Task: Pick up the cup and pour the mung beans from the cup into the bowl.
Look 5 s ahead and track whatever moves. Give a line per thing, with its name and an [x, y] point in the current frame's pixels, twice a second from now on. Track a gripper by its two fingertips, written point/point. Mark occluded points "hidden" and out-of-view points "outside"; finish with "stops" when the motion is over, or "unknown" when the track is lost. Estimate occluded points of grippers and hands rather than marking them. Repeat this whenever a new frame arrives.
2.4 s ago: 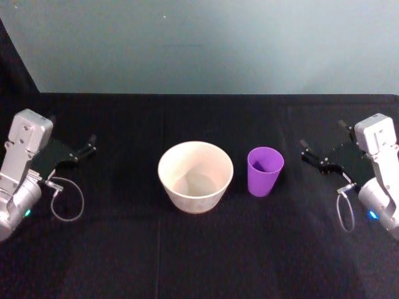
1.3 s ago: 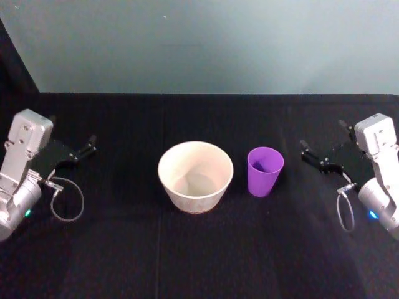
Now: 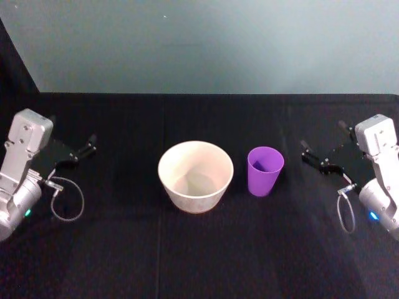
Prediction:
purple cup: [264, 171] [264, 171] [264, 171] [264, 171] [264, 171] [264, 171] [262, 169] [261, 168] [263, 170] [262, 171] [267, 159]
robot's right gripper: [304, 146]/[339, 127] [303, 158]/[338, 137] [278, 184]/[311, 163] [255, 188]/[287, 168] [245, 179]/[276, 161] [242, 176]/[273, 159] [238, 174]/[269, 156] [237, 173]/[268, 156] [239, 173]/[270, 156] [240, 174]/[267, 158] [247, 165]/[270, 152]

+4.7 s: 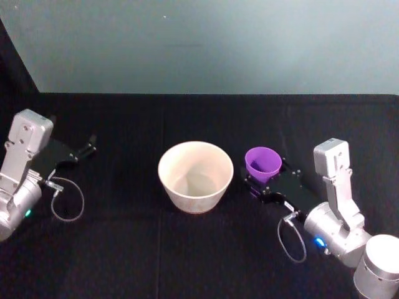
purple cup: [262, 171] [270, 151] [274, 136] [275, 130] stops
robot's right gripper: [243, 173]/[266, 159] [251, 150]/[275, 138] [253, 130]/[279, 117] stops

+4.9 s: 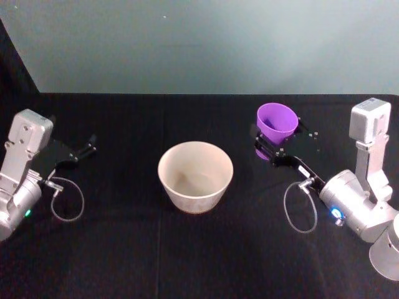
purple cup: [275, 130] [275, 130] [275, 130] [268, 131] [261, 132] [251, 136] [241, 139] [231, 143] [225, 145] [221, 145] [218, 145]
green mung beans: hidden hidden hidden hidden [264, 138] hidden hidden hidden hidden [216, 155] [209, 157]
robot's right gripper: [253, 130]/[279, 118] [253, 130]/[279, 118] [253, 130]/[279, 118] [253, 130]/[279, 118] [244, 138]/[268, 118] [233, 147]/[253, 120] [226, 152]/[238, 121] [222, 154]/[226, 123] [216, 156]/[216, 126] [214, 157]/[209, 129] [211, 157]/[204, 130]

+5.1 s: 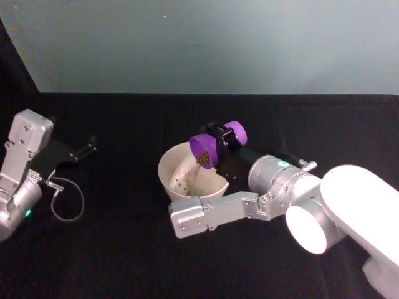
purple cup: [218, 145] [217, 145] [217, 144] [217, 144] [216, 144] [217, 145] [217, 145] [217, 145] [216, 143] [213, 141] [218, 133]
green mung beans: [208, 158] [204, 164] [202, 170] [198, 174] [196, 178] [195, 181] stops
robot's right gripper: [211, 157]/[204, 130] [211, 157]/[203, 130] [213, 157]/[204, 130] [212, 156]/[203, 130] [212, 157]/[202, 131] [213, 157]/[202, 132] [213, 157]/[202, 132] [213, 157]/[202, 132] [214, 155]/[199, 133] [214, 150]/[194, 133] [205, 146]/[198, 120]

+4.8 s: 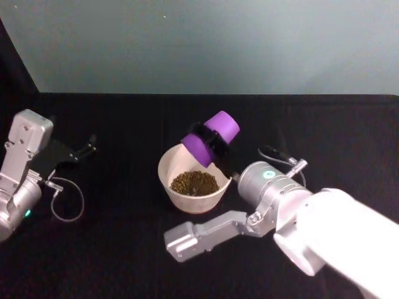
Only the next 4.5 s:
purple cup: [211, 139] [232, 120] [250, 124] [268, 128] [267, 152] [265, 160] [265, 164] stops
robot's right gripper: [208, 149]/[193, 127] [222, 129]/[231, 99] [242, 120]/[269, 98] [247, 130]/[273, 116] [247, 154]/[271, 142] [247, 159]/[270, 147] [245, 156]/[276, 141] [268, 119]/[303, 104] [301, 124]/[337, 112] [298, 142]/[334, 130]

